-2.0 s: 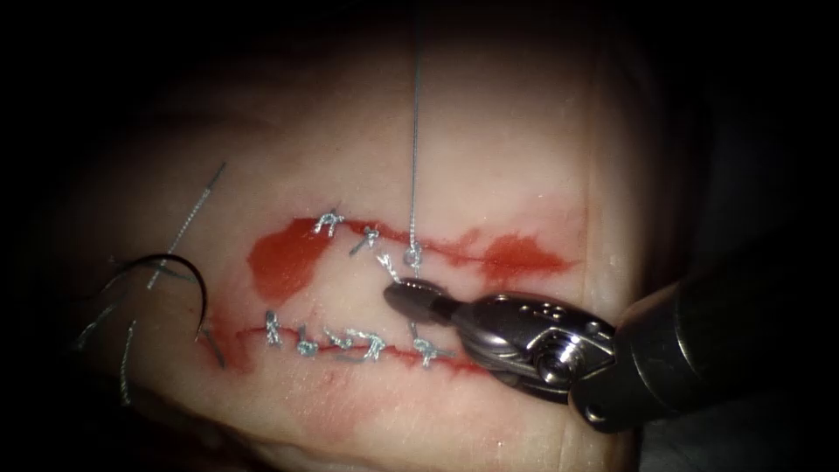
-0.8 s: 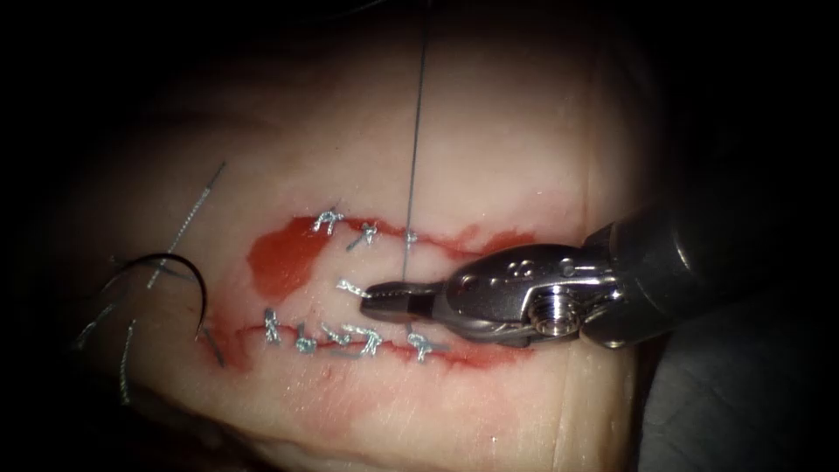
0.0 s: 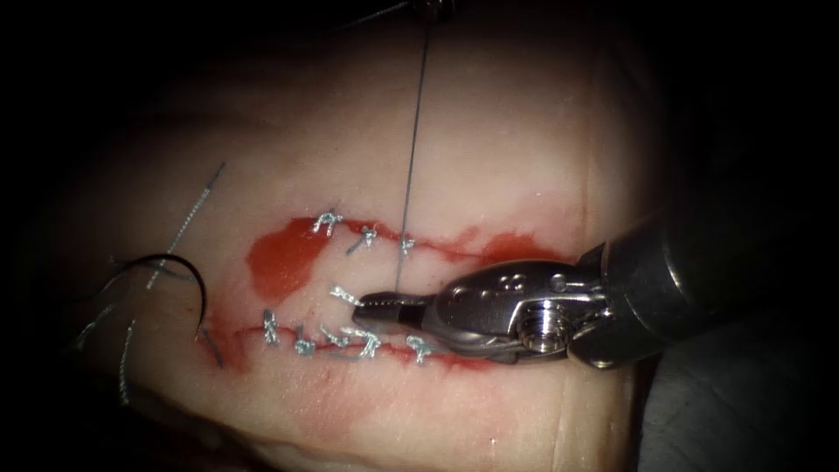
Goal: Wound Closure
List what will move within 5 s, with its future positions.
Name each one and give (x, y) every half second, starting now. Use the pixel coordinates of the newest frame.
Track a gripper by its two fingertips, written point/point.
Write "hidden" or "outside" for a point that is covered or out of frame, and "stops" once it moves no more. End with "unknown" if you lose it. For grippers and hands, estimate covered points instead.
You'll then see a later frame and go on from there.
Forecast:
long teal suture thread: (416, 125) (431, 123) (446, 121) (419, 113) (419, 113) (421, 112) (423, 111) (424, 111) (422, 111) (422, 111) (554, 98)
right gripper: (353, 315)/(357, 304) (400, 264)/(419, 241) (447, 212)/(481, 177) (426, 191)/(452, 167) (396, 189)/(422, 164) (361, 166)/(390, 142) (342, 168)/(373, 146) (331, 179)/(363, 158) (323, 190)/(355, 168) (320, 195)/(350, 174) (328, 189)/(330, 184)

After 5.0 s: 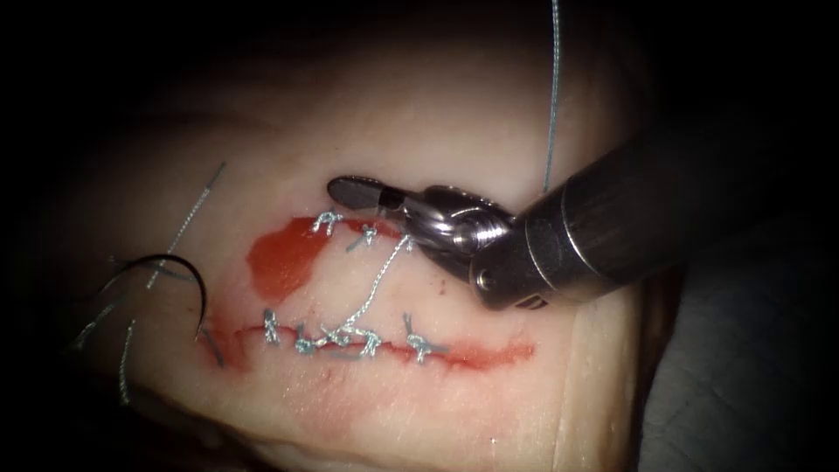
long teal suture thread: (554, 98) (566, 98) (341, 237) (296, 275) (296, 286) stops
short teal suture tail: (372, 291) (372, 291) (372, 291) (372, 291) (372, 291) (372, 291) (372, 291) (364, 289) (364, 177) (400, 171) (417, 169)
left gripper: outside outside (214, 144)/(208, 149) (281, 182)/(269, 186) (352, 233)/(331, 236) (378, 296)/(336, 302) (372, 309)/(329, 303) (364, 301)/(355, 303) (355, 157)/(353, 164) (403, 149)/(401, 155) (423, 139)/(422, 147)
right gripper: (328, 189)/(330, 184) (372, 181)/(392, 156) (478, 163)/(490, 137) (490, 157)/(503, 133) (480, 155)/(495, 132) (473, 155)/(490, 132) (464, 157)/(482, 135) (459, 158)/(478, 136) (437, 222)/(456, 187) (412, 173)/(444, 150) (402, 169)/(433, 155)

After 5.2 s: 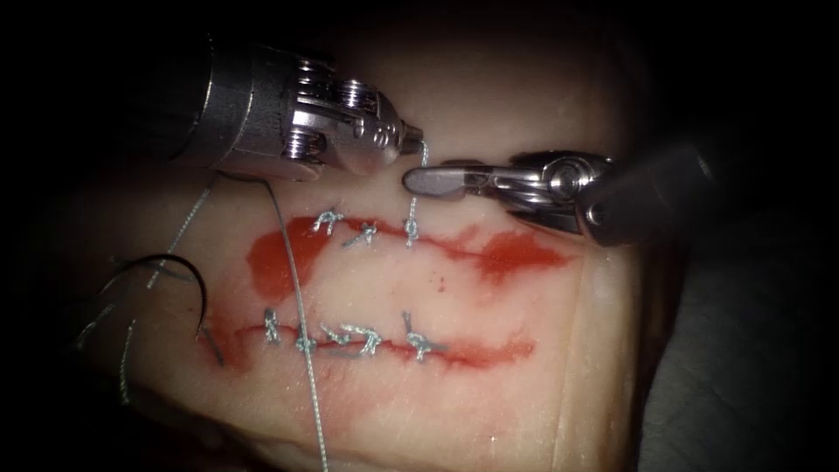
right gripper: (402, 180)/(429, 168) (367, 181)/(389, 169) (340, 193)/(345, 187) (334, 195)/(341, 189) (329, 204)/(337, 198) (328, 209)/(335, 203) (331, 207)/(337, 201) (334, 205)/(338, 199) (325, 209)/(339, 196) (324, 208)/(338, 195) (329, 202)/(335, 195)

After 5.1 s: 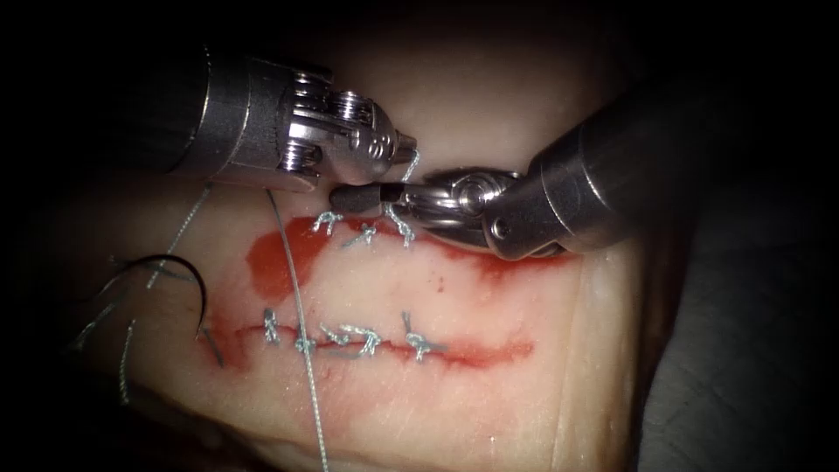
short teal suture tail: (408, 174) (410, 173) (413, 173) (330, 102) (167, 171) (106, 227) (130, 205) (139, 142) (146, 188) (142, 203) (137, 206)
left gripper: (417, 143)/(416, 151) (417, 142)/(416, 149) (417, 142)/(416, 149) (327, 92)/(325, 99) (167, 166)/(162, 171) (108, 221)/(101, 226) (130, 203)/(123, 208) (142, 239)/(135, 244) (152, 264)/(145, 268) (160, 270)/(153, 274) (144, 251)/(128, 271)
right gripper: (330, 201)/(334, 195) (309, 203)/(325, 191) (321, 201)/(325, 195) (358, 213)/(383, 192) (404, 209)/(425, 187) (417, 203)/(438, 180) (418, 202)/(439, 178) (413, 205)/(434, 181) (411, 206)/(432, 183) stops

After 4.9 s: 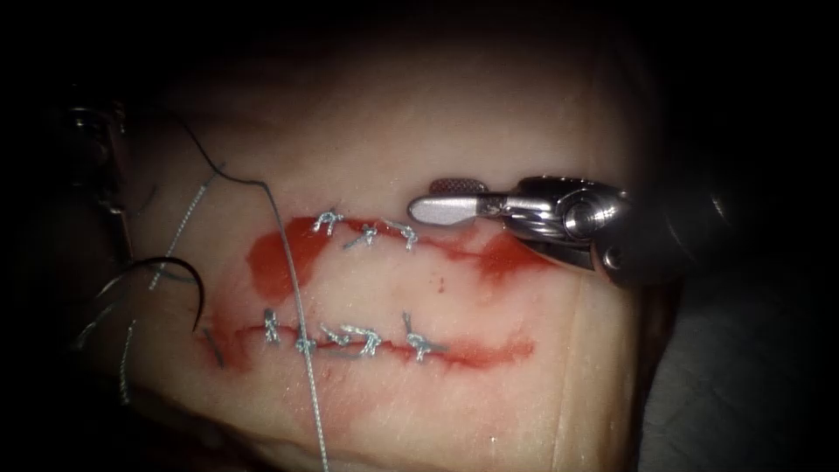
curved suture needle: (159, 282) (159, 282) (159, 282) (158, 284) (152, 263) (173, 206) (260, 160) (295, 168) (330, 177) (343, 165) (413, 85)
long teal suture thread: (296, 286) (296, 286) (296, 286) (299, 285) (306, 284) (313, 282) stops
left gripper: (135, 264)/(127, 267) (178, 202)/(131, 286) (210, 227)/(151, 295) (207, 255)/(178, 291) (191, 248)/(182, 259) (209, 185)/(200, 198) (294, 125)/(283, 143) (333, 130)/(323, 151) (372, 135)/(363, 158) (379, 62)/(334, 180) (364, 32)/(389, 135)
right gripper: (408, 208)/(429, 185) (408, 210)/(429, 186) (404, 214)/(425, 189) (401, 214)/(423, 189) (399, 216)/(421, 191) (397, 207)/(417, 185) (397, 178)/(414, 164) (381, 193)/(394, 183) (365, 207)/(374, 202) (369, 201)/(374, 197) (447, 124)/(448, 127)

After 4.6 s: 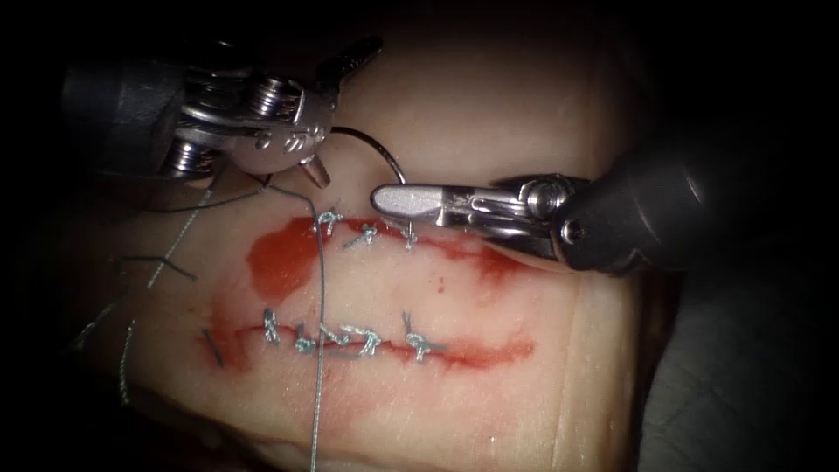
curved suture needle: (345, 161) (430, 66) (463, 51) (442, 61) (486, 23) (477, 38) (425, 75) (423, 74) (418, 71) (418, 71) (436, 78)
long teal suture thread: (320, 282) (319, 279) (288, 291) (288, 291) (286, 293) (285, 295) (288, 294) (288, 294) (288, 294) (290, 294) (297, 296)
left gripper: (379, 43)/(325, 185) (361, 29)/(405, 122) (381, 127)/(408, 162) (441, 121)/(453, 127) (456, 164)/(467, 171) (472, 171)/(482, 177) (466, 130)/(468, 140) (464, 99)/(462, 112) (453, 72)/(469, 75) (443, 55)/(470, 50) (439, 84)/(448, 73)
right gripper: (371, 199)/(375, 195) (465, 105)/(467, 110) (503, 86)/(500, 92) (481, 90)/(476, 97) (531, 57)/(525, 65) (524, 70)/(518, 78) (473, 102)/(467, 110) (470, 103)/(465, 111) (465, 105)/(460, 113) (463, 107)/(456, 111) (470, 108)/(455, 96)

